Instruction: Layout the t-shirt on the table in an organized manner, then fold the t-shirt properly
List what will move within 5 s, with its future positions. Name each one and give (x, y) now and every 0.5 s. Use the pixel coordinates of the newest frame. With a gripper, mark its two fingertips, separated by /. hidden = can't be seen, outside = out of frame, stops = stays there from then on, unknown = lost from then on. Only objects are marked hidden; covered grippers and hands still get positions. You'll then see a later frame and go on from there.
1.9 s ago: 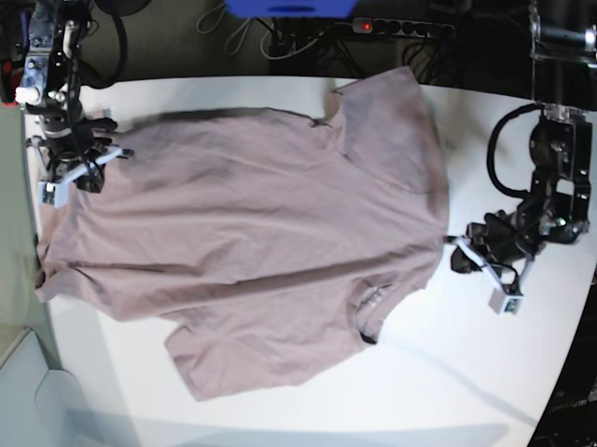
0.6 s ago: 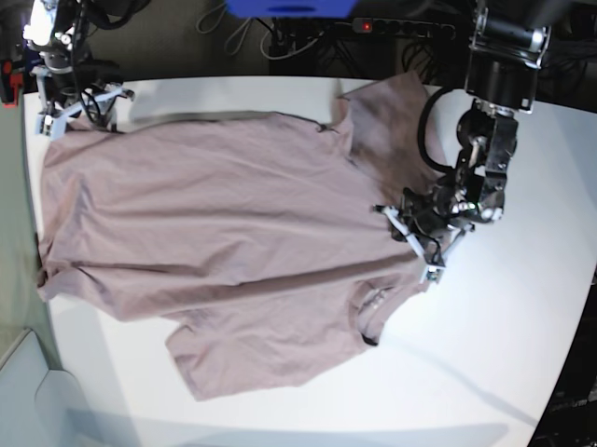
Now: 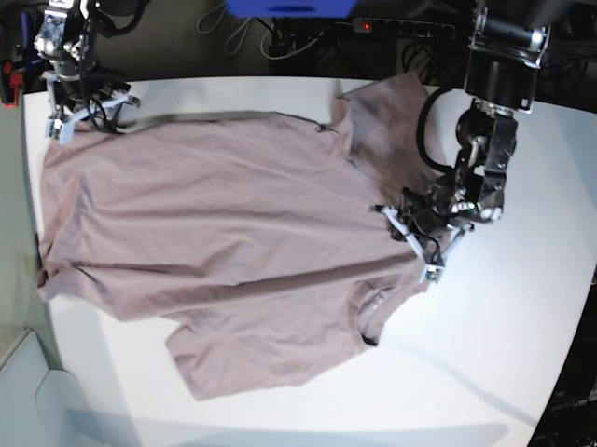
mauve t-shirt: (254, 231) (254, 231) (246, 235) (242, 230) (237, 226) (237, 225) (237, 224) (265, 217) stops
robot's left gripper: (394, 234)/(394, 234) (394, 236)/(394, 235) (397, 237)/(396, 237) (397, 237)/(397, 237) (374, 271)/(373, 271) (358, 171)/(358, 171) (371, 153)/(371, 153) (461, 189)/(461, 189) (384, 189)/(384, 189) (223, 160)/(223, 160) (219, 145)/(219, 145)
robot's right gripper: (116, 123)/(93, 115) (97, 124)/(94, 123) (25, 136)/(23, 134) (45, 98)/(43, 97) (49, 86)/(40, 80) (34, 87)/(21, 77) (20, 107)/(7, 97) (31, 101)/(17, 91) (97, 120)/(81, 113) (64, 119)/(49, 111) (29, 113)/(15, 104)

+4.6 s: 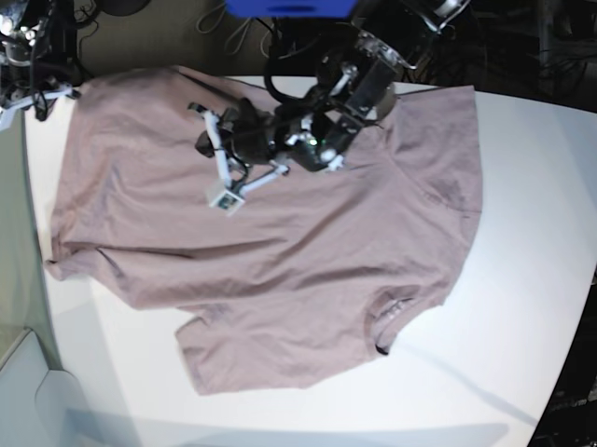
mauve t-shirt: (265, 217) (265, 217) (352, 229) (379, 233) (388, 235) (390, 233) (429, 239) (439, 240) (412, 239) (309, 235) (298, 235)
robot's left gripper: (204, 147)/(204, 147) (234, 152)/(234, 152) (400, 212)/(400, 212) (468, 250)/(468, 250) (368, 173)/(367, 173) (432, 162)/(431, 162) (539, 193)/(538, 193) (500, 231)/(500, 231) (512, 204)/(512, 204) (438, 195)/(438, 195) (326, 149)/(325, 149)
robot's right gripper: (47, 117)/(32, 108) (29, 113)/(15, 104) (30, 115)/(16, 106) (31, 116)/(16, 107) (53, 168)/(46, 165) (108, 231)/(107, 231) (177, 261)/(176, 261) (262, 305)/(261, 305) (277, 290)/(276, 290) (118, 272)/(117, 271) (100, 239)/(99, 239)

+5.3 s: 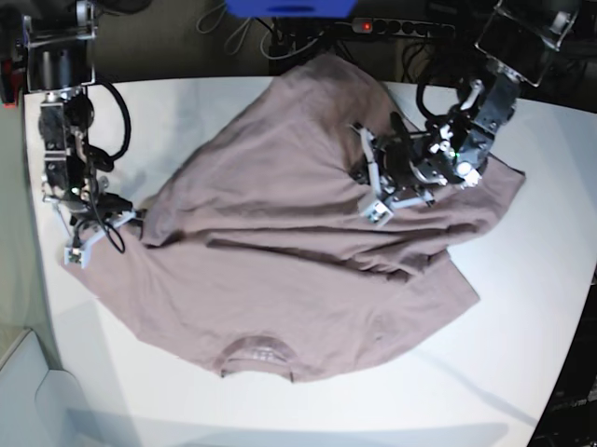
mauve t-shirt: (298, 237) (332, 237) (334, 226) (334, 223) (315, 230) (291, 238) (268, 246) (267, 246) (265, 241) (262, 228) (265, 231)
robot's left gripper: (361, 170)/(360, 169) (468, 218)/(468, 218) (490, 255)/(490, 255) (454, 159)/(454, 159) (457, 154)/(457, 154) (465, 159)/(465, 159) (484, 177)/(484, 177) (480, 200)/(479, 200) (448, 172)/(448, 172) (423, 167)/(423, 167) (419, 139)/(419, 139)
robot's right gripper: (111, 221)/(110, 221) (147, 148)/(146, 148) (137, 144)/(136, 144) (166, 245)/(165, 245) (220, 287)/(219, 287) (132, 283)/(131, 283) (83, 236)/(82, 236) (119, 215)/(118, 215) (124, 150)/(123, 150) (81, 131)/(80, 131) (91, 130)/(90, 130)

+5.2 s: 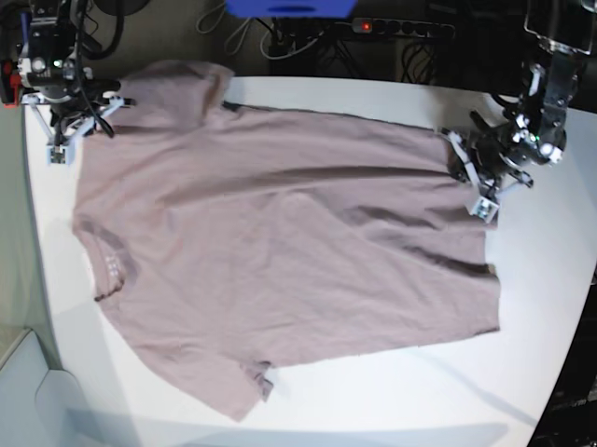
mauve t-shirt: (267, 233) (287, 234) stops
robot's left gripper: (454, 165)/(454, 165) (474, 174)/(474, 174) (493, 188)/(493, 188) (488, 173)/(488, 173) (489, 168)/(488, 168) (507, 160)/(507, 160) (546, 131)/(530, 127) (551, 114)/(509, 105) (538, 117)/(498, 110) (524, 128)/(485, 120) (503, 130)/(502, 130)
robot's right gripper: (91, 131)/(90, 131) (94, 125)/(93, 125) (148, 138)/(147, 138) (137, 185)/(136, 185) (161, 170)/(160, 170) (162, 138)/(161, 139) (142, 139)/(140, 140) (151, 121)/(136, 125) (152, 121)/(137, 125) (152, 114)/(138, 118) (152, 113)/(138, 117)

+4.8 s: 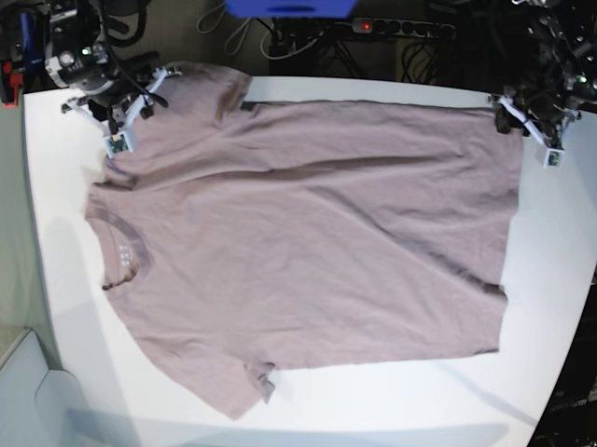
mauve t-shirt: (291, 233) (291, 233) (291, 233) (291, 233) (291, 233) (291, 232) (294, 264) (295, 304) (288, 371) (277, 411) (269, 391)
robot's left gripper: (513, 130)/(497, 127) (503, 130)/(502, 130) (503, 130)/(502, 130) (503, 130)/(502, 130) (503, 130)/(502, 130) (504, 132)/(502, 131) (517, 197)/(516, 197) (546, 307)/(544, 307) (521, 445)/(519, 445) outside outside
robot's right gripper: (151, 114)/(137, 118) (167, 104)/(152, 109) (170, 96)/(156, 100) (175, 94)/(153, 101) (176, 113)/(155, 118) (163, 117)/(161, 117) (162, 156)/(160, 156) (110, 288)/(108, 288) outside outside outside

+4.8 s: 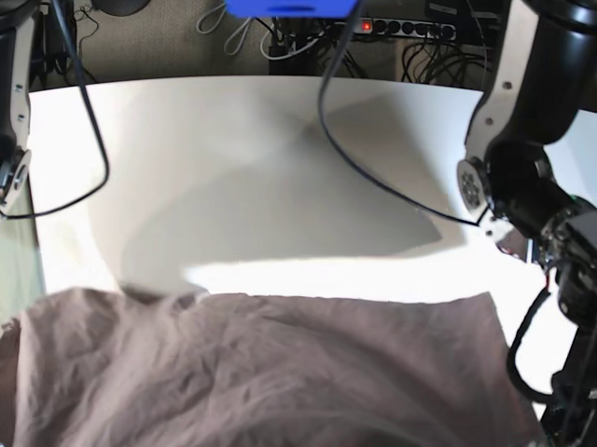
mauve t-shirt: (266, 405) (274, 369) (283, 333) (283, 307) (285, 305) stops
robot's left gripper: outside outside (473, 428)/(472, 428) (481, 408)/(462, 407) (502, 351)/(482, 348) (515, 258)/(493, 256) (526, 242)/(505, 242) (541, 227)/(520, 228) stops
robot's right gripper: outside outside outside outside (116, 350)/(88, 361) (105, 224)/(76, 231) (140, 215)/(112, 224) (135, 219)/(123, 223) (84, 289)/(81, 290) (96, 305)/(93, 306) (133, 281)/(109, 285)

